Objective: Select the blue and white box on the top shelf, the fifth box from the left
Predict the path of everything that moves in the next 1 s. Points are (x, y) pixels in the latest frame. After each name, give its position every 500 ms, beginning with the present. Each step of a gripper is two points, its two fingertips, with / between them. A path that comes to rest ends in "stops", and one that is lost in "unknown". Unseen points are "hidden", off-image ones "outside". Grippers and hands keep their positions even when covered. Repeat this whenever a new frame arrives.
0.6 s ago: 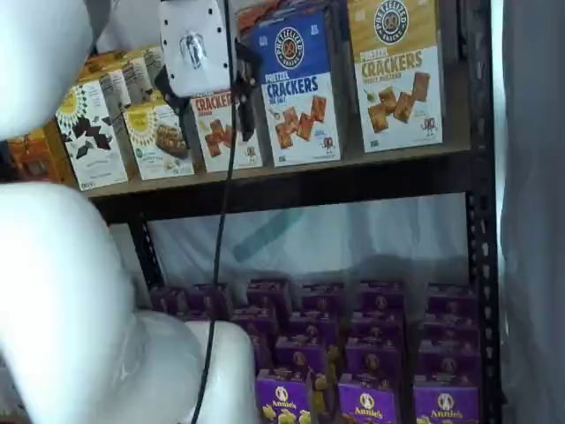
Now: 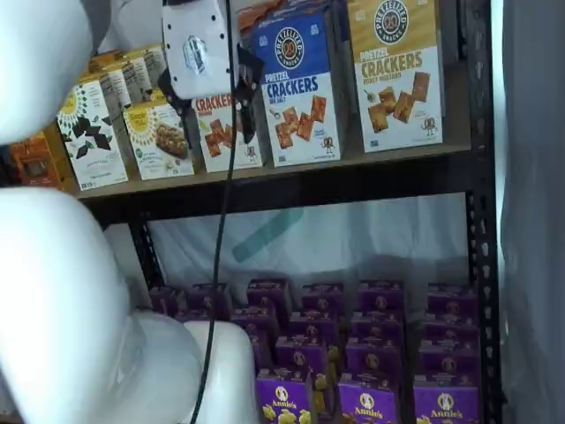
robot gripper: (194, 150)/(248, 143) (211, 124)/(265, 114) (222, 88)/(275, 74)

